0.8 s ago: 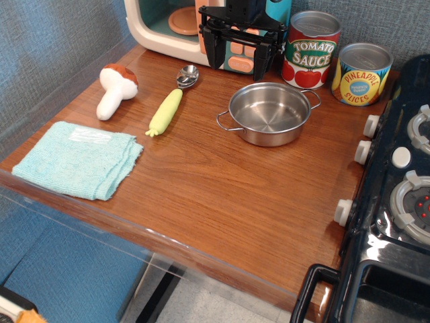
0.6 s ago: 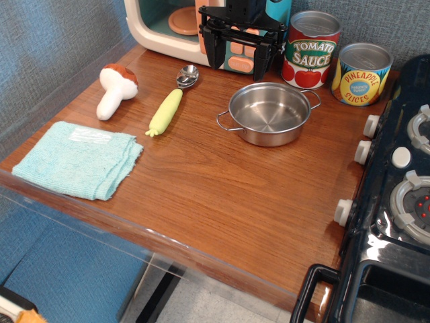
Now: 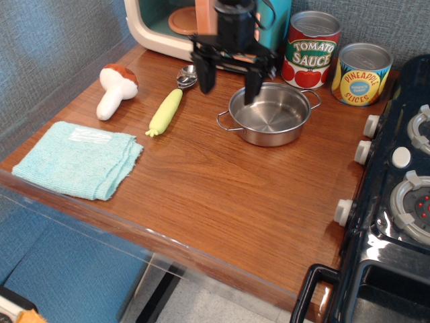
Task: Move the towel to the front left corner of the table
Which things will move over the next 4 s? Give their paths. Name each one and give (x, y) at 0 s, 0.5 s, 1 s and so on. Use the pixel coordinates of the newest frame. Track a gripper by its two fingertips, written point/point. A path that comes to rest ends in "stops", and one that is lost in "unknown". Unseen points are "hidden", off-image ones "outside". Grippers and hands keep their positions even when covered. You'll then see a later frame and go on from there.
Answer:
light blue towel: (79, 160) (79, 160) (79, 160) (80, 161) (85, 163) (134, 184) (210, 207) (255, 220) (259, 227)
black robot gripper: (206, 93)/(249, 104) (151, 101)/(192, 115) (87, 124)/(130, 136) (38, 145)/(82, 156) (47, 161)/(91, 172) (96, 185)/(139, 200) (171, 204)/(216, 223) (214, 215)/(262, 234) (234, 189)/(292, 205)

